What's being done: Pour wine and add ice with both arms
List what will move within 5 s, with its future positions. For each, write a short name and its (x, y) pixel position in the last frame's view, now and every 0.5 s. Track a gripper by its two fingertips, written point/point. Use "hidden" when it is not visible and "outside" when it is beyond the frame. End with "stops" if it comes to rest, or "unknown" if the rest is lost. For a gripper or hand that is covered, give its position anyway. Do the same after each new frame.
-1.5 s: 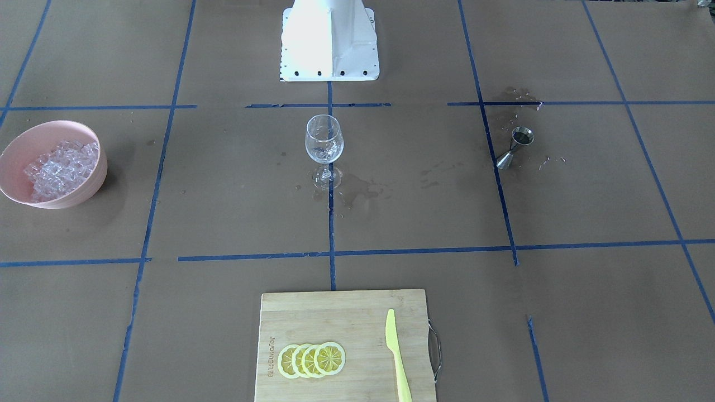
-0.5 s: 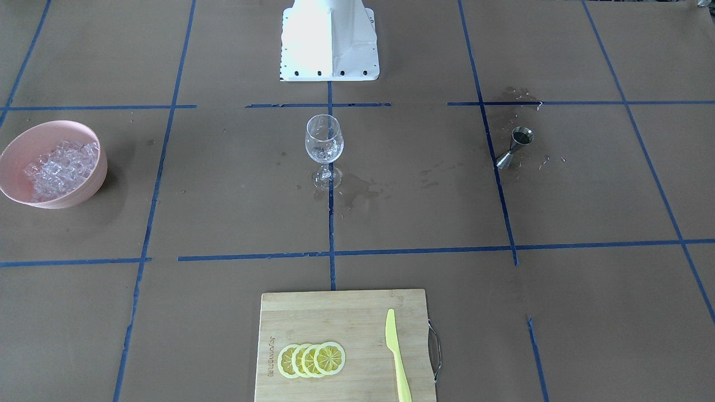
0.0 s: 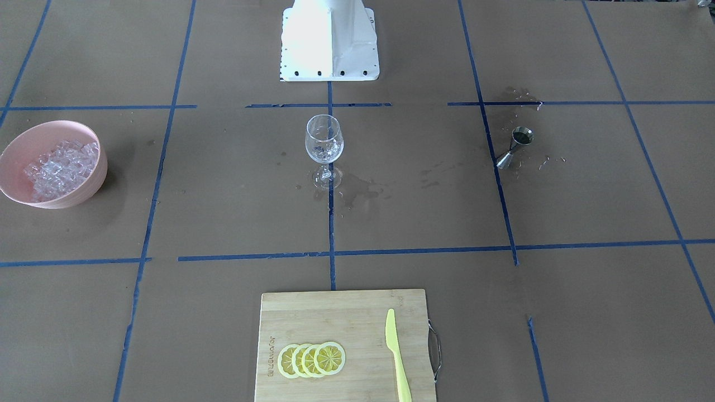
robot's left gripper: outside outside/(670, 161) (633, 165)/(593, 145) (584, 136)/(549, 118) (555, 124)/(523, 111) (539, 121)/(505, 112) (529, 133)/(494, 128) (533, 147)/(499, 144) (529, 154)/(499, 152) (518, 157)/(504, 156) (518, 157)/(504, 156)

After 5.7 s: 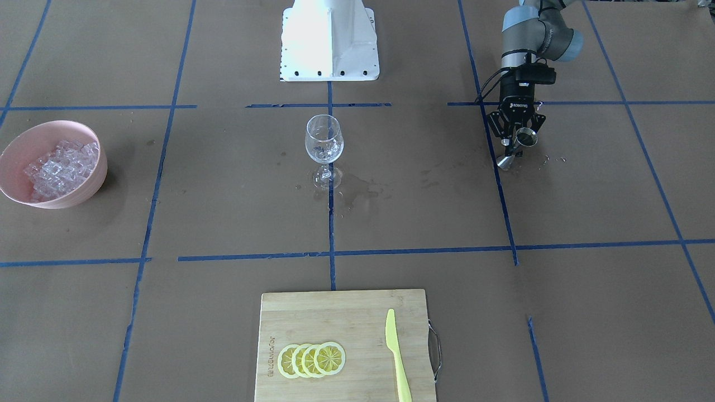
steel jigger: (517, 150) (472, 136) (424, 127) (373, 121) (364, 131) (362, 132) (360, 133) stops
robot's left gripper: (518, 156)/(510, 156) (481, 144)/(472, 143) (423, 137)/(413, 135) (378, 133)/(369, 131) (370, 142)/(363, 141) (366, 144)/(360, 143) (357, 144)/(353, 143) (361, 143)/(358, 143) stops

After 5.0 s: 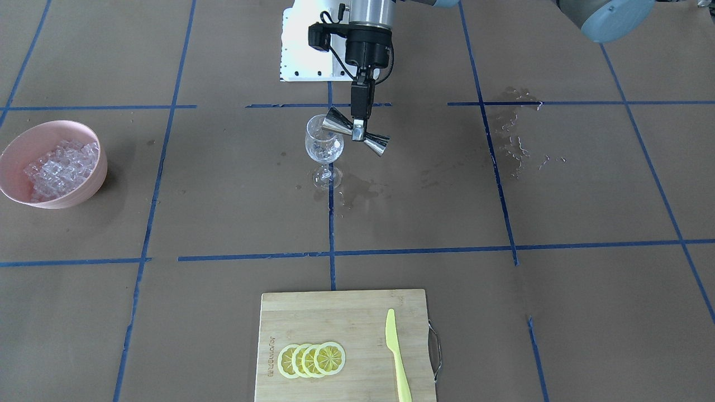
steel jigger: (355, 132) (360, 128) (365, 125) (370, 122) (404, 131) (452, 143) (508, 156) (523, 163) stops
robot's left gripper: (359, 142)/(361, 141) (359, 142)/(361, 141) (360, 139)/(362, 138) (375, 132)/(372, 132) (410, 143)/(402, 142) (456, 161)/(447, 159) (514, 170)/(504, 168) (528, 175)/(518, 173) (517, 172)/(508, 170) (514, 170)/(506, 169) (523, 169)/(515, 168)
robot's right gripper: outside outside outside outside (1, 177)/outside (7, 177)/outside stops

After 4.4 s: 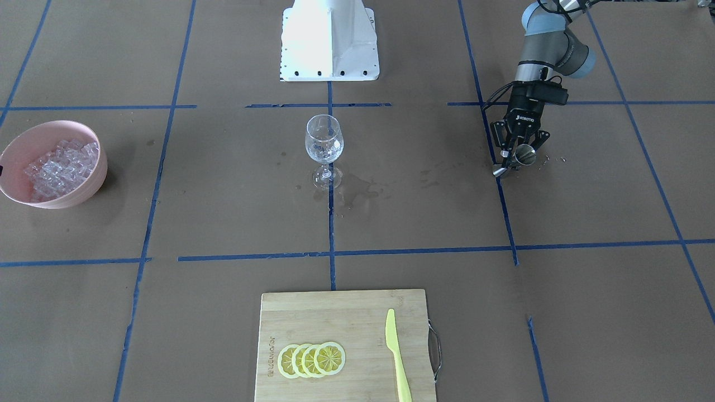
robot's left gripper: (514, 170)/(506, 169) (521, 170)/(513, 168) (521, 168)/(513, 166) (517, 166)/(509, 164) (516, 165)/(508, 164) (515, 165)/(507, 163) (517, 164)/(504, 162) (523, 163)/(496, 158) (526, 156)/(490, 148) (536, 144)/(501, 132) (594, 144)/(556, 130)

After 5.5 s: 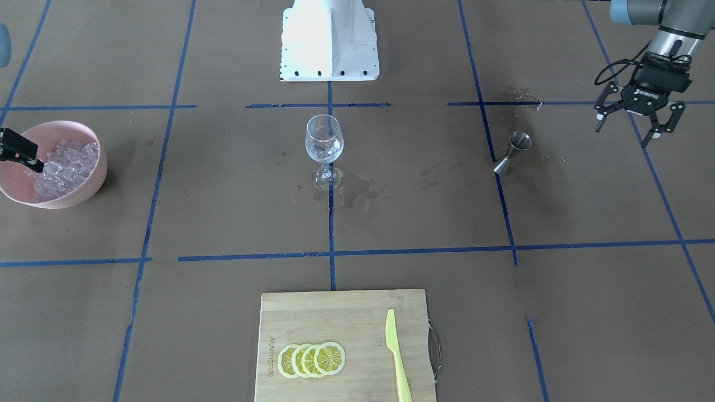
clear ice cube: (57, 168) (57, 168) (57, 168) (57, 168) (57, 168) (57, 168) (110, 156) (175, 141) (253, 124) (303, 109) (320, 128)
robot's left gripper: (641, 146)/(598, 132) (670, 152)/(626, 137) (681, 149)/(636, 134) (684, 148)/(639, 133) (685, 148)/(639, 133) (686, 147)/(639, 132) (687, 146)/(641, 132) (711, 152)/(662, 142) outside/(699, 146) stops
robot's right gripper: (48, 173)/(3, 179) (75, 163)/(33, 170) (80, 163)/(41, 164) (78, 169)/(42, 167) (73, 174)/(49, 171) (73, 167)/(61, 167) (111, 158)/(101, 158) (190, 144)/(179, 145) (287, 123)/(276, 124) (327, 108)/(316, 108) (332, 114)/(311, 114)

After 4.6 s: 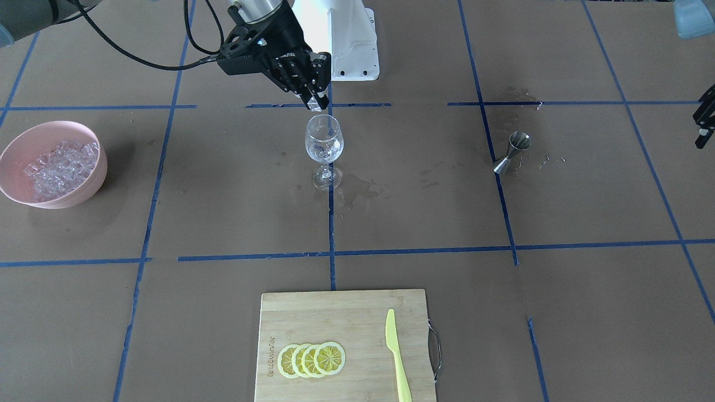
clear ice cube: (315, 105) (322, 137) (324, 148) stops
robot's left gripper: outside/(702, 146) outside/(702, 144) outside/(699, 142) outside/(686, 139) outside/(700, 144) outside/(711, 137) outside/(707, 135) outside/(703, 127) stops
robot's right gripper: (329, 108)/(317, 108) (334, 114)/(305, 114) (290, 136)/(254, 132) (177, 175)/(137, 169) (28, 210)/outside outside outside outside outside outside outside

